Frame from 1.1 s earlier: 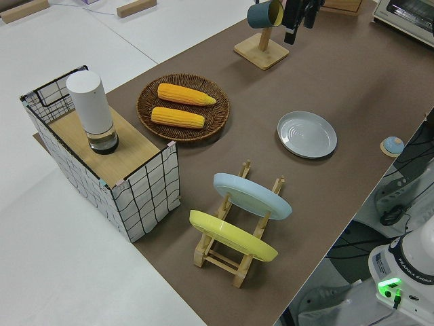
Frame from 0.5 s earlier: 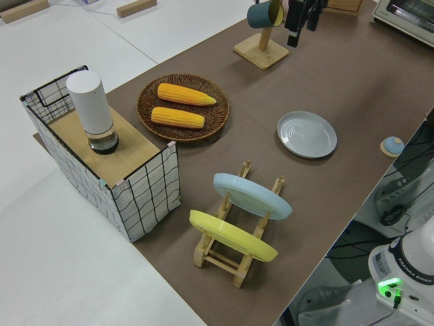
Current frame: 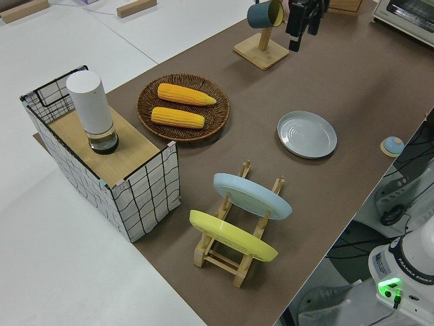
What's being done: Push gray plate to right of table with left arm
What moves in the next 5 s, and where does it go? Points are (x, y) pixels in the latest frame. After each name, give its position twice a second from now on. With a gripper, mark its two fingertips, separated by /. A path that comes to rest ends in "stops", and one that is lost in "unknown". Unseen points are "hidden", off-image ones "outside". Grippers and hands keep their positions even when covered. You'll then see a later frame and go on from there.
gray plate: (307, 134) (307, 134) (307, 134) (307, 134) (307, 134) (306, 135) (304, 135) (308, 131) (317, 120) (327, 109) (338, 100)
black robot gripper: (294, 50)/(313, 33) (295, 79)/(313, 62) (296, 110)/(313, 91) (290, 143)/(306, 123) (286, 155)/(302, 136) (287, 155)/(296, 144) (290, 151)/(292, 148) (294, 148)/(297, 145) (308, 137)/(311, 134) (322, 127)/(325, 123) (335, 118)/(338, 115)

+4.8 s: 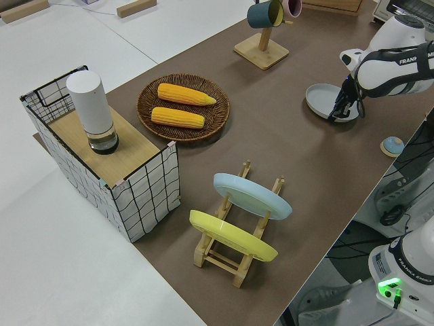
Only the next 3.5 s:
gray plate: (333, 103) (345, 97) (357, 92) stops
black robot gripper: (330, 120)/(333, 117) (343, 115)/(346, 111) (356, 109)/(359, 106) (355, 106)/(361, 98) (351, 102)/(361, 90) (346, 95)/(359, 78) (333, 73)/(347, 57) (317, 58)/(332, 40)

